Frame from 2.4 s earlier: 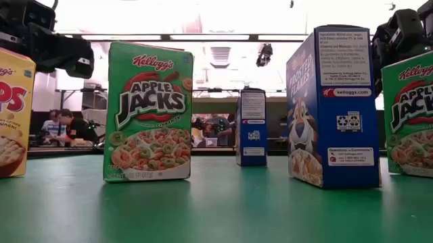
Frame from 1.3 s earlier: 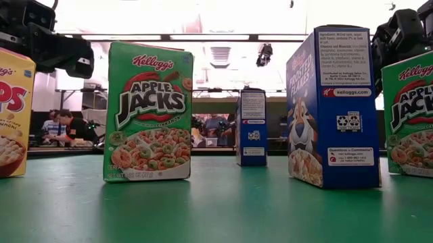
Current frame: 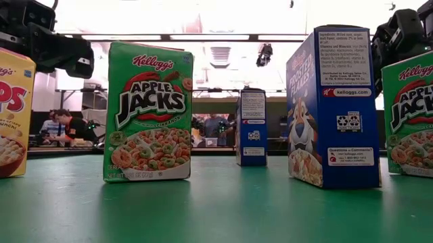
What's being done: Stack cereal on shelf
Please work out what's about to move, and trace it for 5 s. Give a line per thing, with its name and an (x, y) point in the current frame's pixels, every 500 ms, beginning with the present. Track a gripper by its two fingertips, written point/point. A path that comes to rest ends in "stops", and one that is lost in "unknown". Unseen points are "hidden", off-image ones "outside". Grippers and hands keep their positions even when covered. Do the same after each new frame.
robot's left gripper: (88, 46)/(88, 46) (88, 46)/(88, 46) (88, 46)/(88, 46) (88, 46)/(88, 46) outside outside outside (152, 56)/(152, 55) (154, 88)/(148, 79) (154, 102)/(147, 97) (153, 102)/(148, 98)
robot's right gripper: (335, 74)/(335, 75) (335, 74)/(335, 75) (335, 74)/(335, 75) (335, 74)/(335, 75) (333, 68)/(333, 69) (332, 52)/(332, 52) (330, 33)/(330, 33) (332, 17)/(332, 18) (332, 18)/(332, 18) (331, 21)/(331, 21) (331, 22)/(331, 22)

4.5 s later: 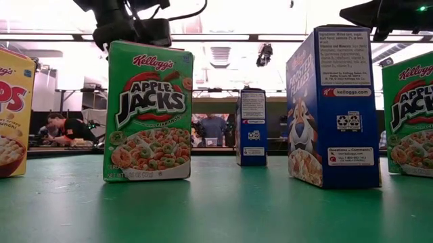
yellow Corn Pops box: hidden hidden hidden (194, 26) (194, 44) (194, 66) (194, 83) stops
robot's left gripper: (154, 102)/(147, 97) (153, 102)/(148, 98) (155, 95)/(151, 92) (187, 16)/(183, 12) (195, 40)/(195, 38) (197, 71)/(197, 69) (195, 72)/(195, 71) (195, 77)/(194, 75) (195, 70)/(195, 68) (201, 53)/(204, 44) (212, 7)/outside
robot's right gripper: (331, 21)/(331, 21) (331, 22)/(331, 22) (331, 22)/(331, 23) (331, 22)/(331, 23) (330, 27)/(330, 27) (330, 30)/(330, 31) (330, 31)/(330, 32) (330, 31)/(330, 31) (330, 30)/(330, 31) (330, 26)/(330, 26) (330, 25)/(331, 26)

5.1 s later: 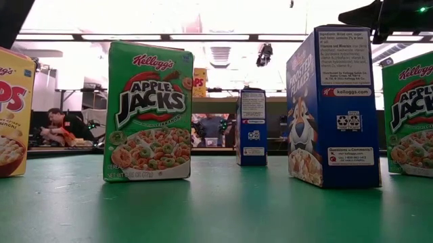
green Apple Jacks box: (148, 112) (148, 112) (148, 112) (148, 112) (149, 112) (149, 112) (149, 103) (160, 59) (208, 19) (223, 36) (230, 46)
robot's left gripper: outside (193, 0)/outside (171, 27)/(166, 2) (151, 68)/(144, 52) (152, 68)/(146, 55) (151, 66)/(146, 54) (152, 64)/(147, 55) (170, 6)/outside outside (221, 15)/(218, 12) (227, 25)/(227, 25)

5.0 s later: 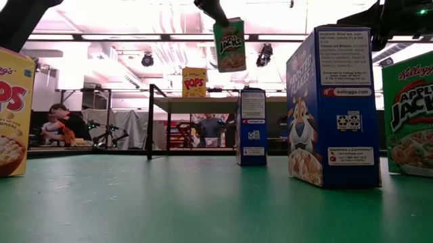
green Apple Jacks box: (230, 46) (231, 50) (235, 63) (237, 77) (227, 84) (226, 84) (227, 85) (229, 85) (232, 86) stops
robot's left gripper: (227, 25)/(227, 25) (227, 35)/(228, 34) (235, 45)/(235, 43) (238, 58)/(239, 57) (234, 60)/(236, 59) (232, 53)/(233, 51) (228, 66)/(228, 66) (230, 66)/(230, 66) (234, 71)/(234, 71) (234, 68)/(234, 68) (234, 47)/(234, 47)

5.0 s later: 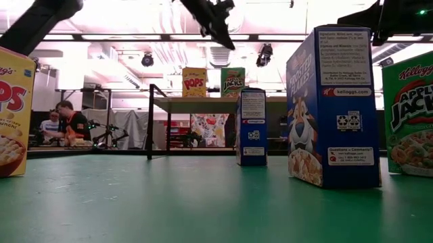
robot's left gripper: (234, 47)/(234, 47) outside outside outside outside stops
robot's right gripper: (330, 30)/(330, 30) (332, 63)/(332, 63) (330, 52)/(330, 52) (314, 48)/(314, 48) (309, 39)/(309, 39) (328, 48)/(328, 49) (341, 62)/(337, 69) (353, 89)/(345, 93) (346, 89)/(340, 91) (345, 95)/(340, 96) (327, 57)/(325, 61)

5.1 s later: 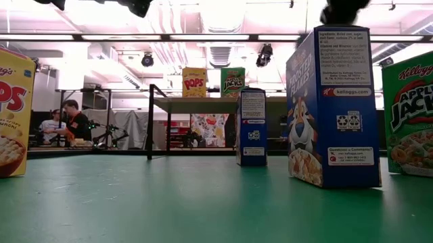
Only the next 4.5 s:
green Apple Jacks box: (315, 69) (258, 34) (242, 70) (239, 74) (237, 78) (236, 78) (231, 79) stops
robot's right gripper: (316, 42)/(315, 46) (263, 16)/(264, 18) (243, 52)/(244, 52) (238, 61)/(239, 60) (243, 38)/(245, 40) (261, 62)/(261, 62) (249, 68)/(249, 68) (239, 36)/(239, 36) (222, 49)/(222, 49) (226, 55)/(226, 55)

